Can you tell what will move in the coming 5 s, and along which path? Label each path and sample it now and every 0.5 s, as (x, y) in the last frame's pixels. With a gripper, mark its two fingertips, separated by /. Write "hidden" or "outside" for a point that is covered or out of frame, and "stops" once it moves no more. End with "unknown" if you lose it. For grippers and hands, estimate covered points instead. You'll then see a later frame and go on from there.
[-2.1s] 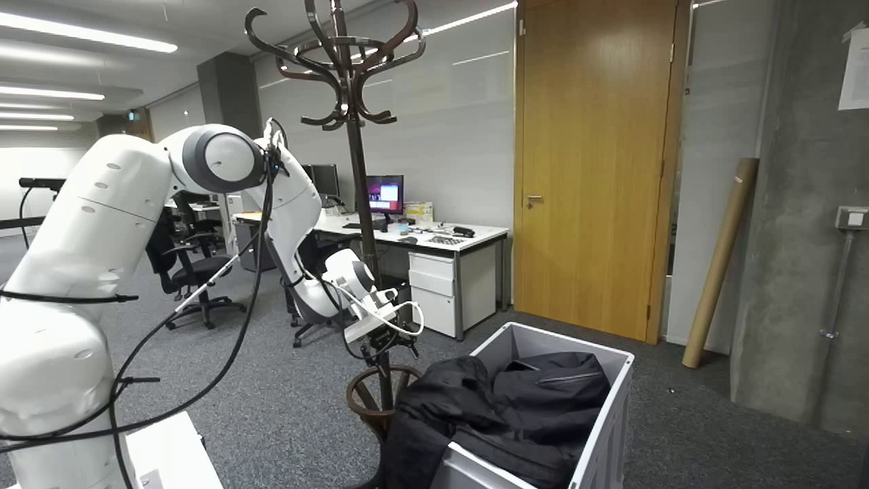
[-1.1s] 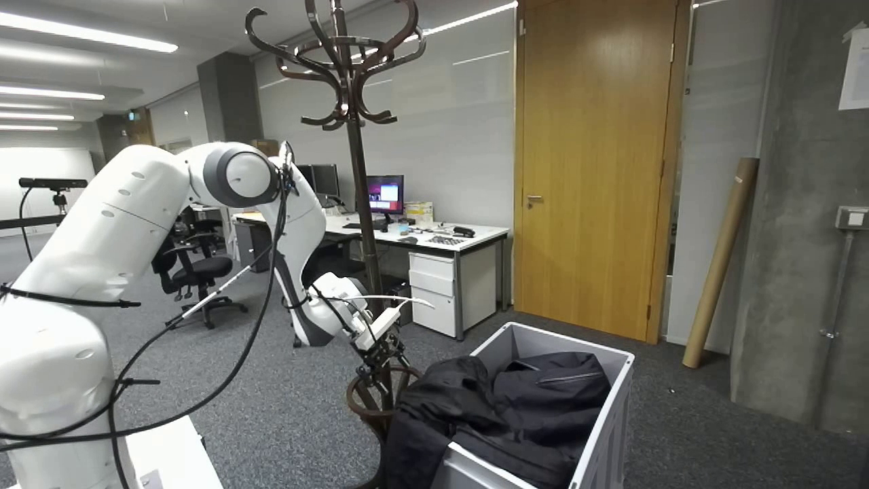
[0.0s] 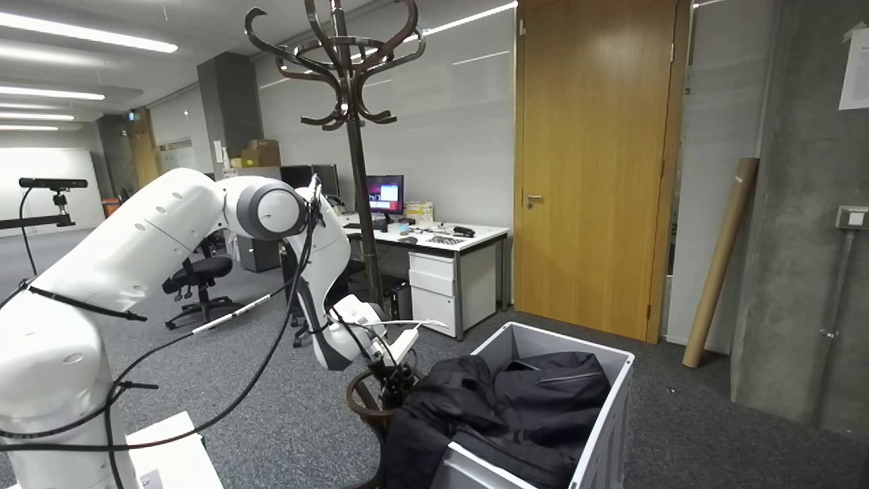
gripper: (416, 400)/(409, 413) (413, 398)/(412, 400) (424, 363)/(423, 365) (457, 352)/(456, 354) (482, 387)/(480, 389) (490, 381)/(488, 382) (497, 367)/(483, 372) (481, 357)/(455, 361) (429, 350)/(403, 351) (384, 364)/(356, 362) (379, 368)/(350, 365)

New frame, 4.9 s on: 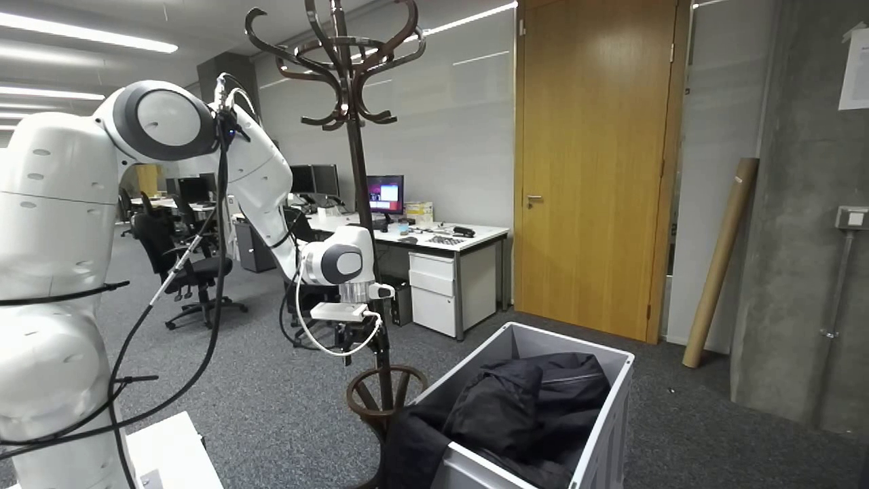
gripper: (379, 368)/(350, 364) (361, 379)/(335, 374) (343, 416)/(319, 409) (344, 458)/(323, 443) (373, 461)/(352, 444) (392, 449)/(369, 436) (403, 443)/(379, 433) (400, 443)/(388, 439) (386, 444)/(386, 444) (369, 422)/(368, 422) (377, 386)/(376, 386)

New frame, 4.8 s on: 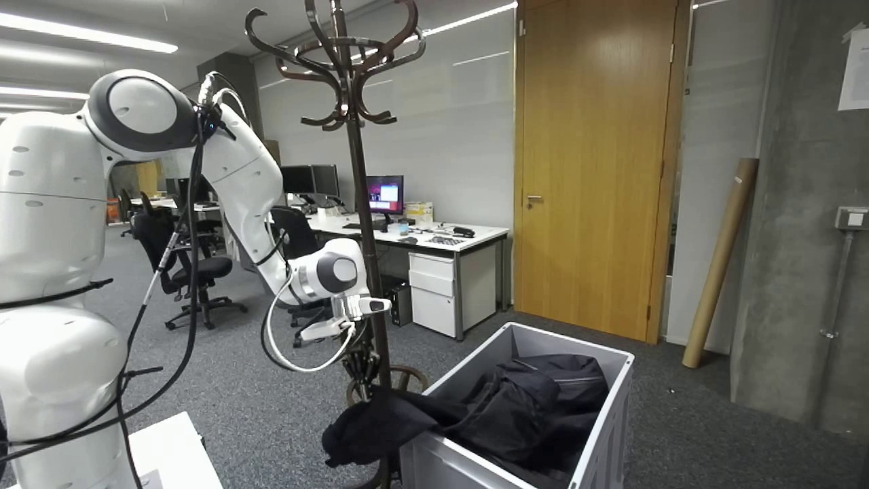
black jacket: (485, 418) (495, 412) (508, 412) (514, 407) (518, 409) (519, 417) stops
gripper: (370, 400)/(370, 400) (395, 369)/(395, 369) (419, 354)/(419, 354) (444, 334)/(444, 334) (465, 340)/(465, 340) (485, 368)/(485, 368) (476, 369)/(473, 368) (455, 365)/(448, 363) (439, 367)/(432, 365) (409, 360)/(401, 357) (373, 360)/(362, 356)

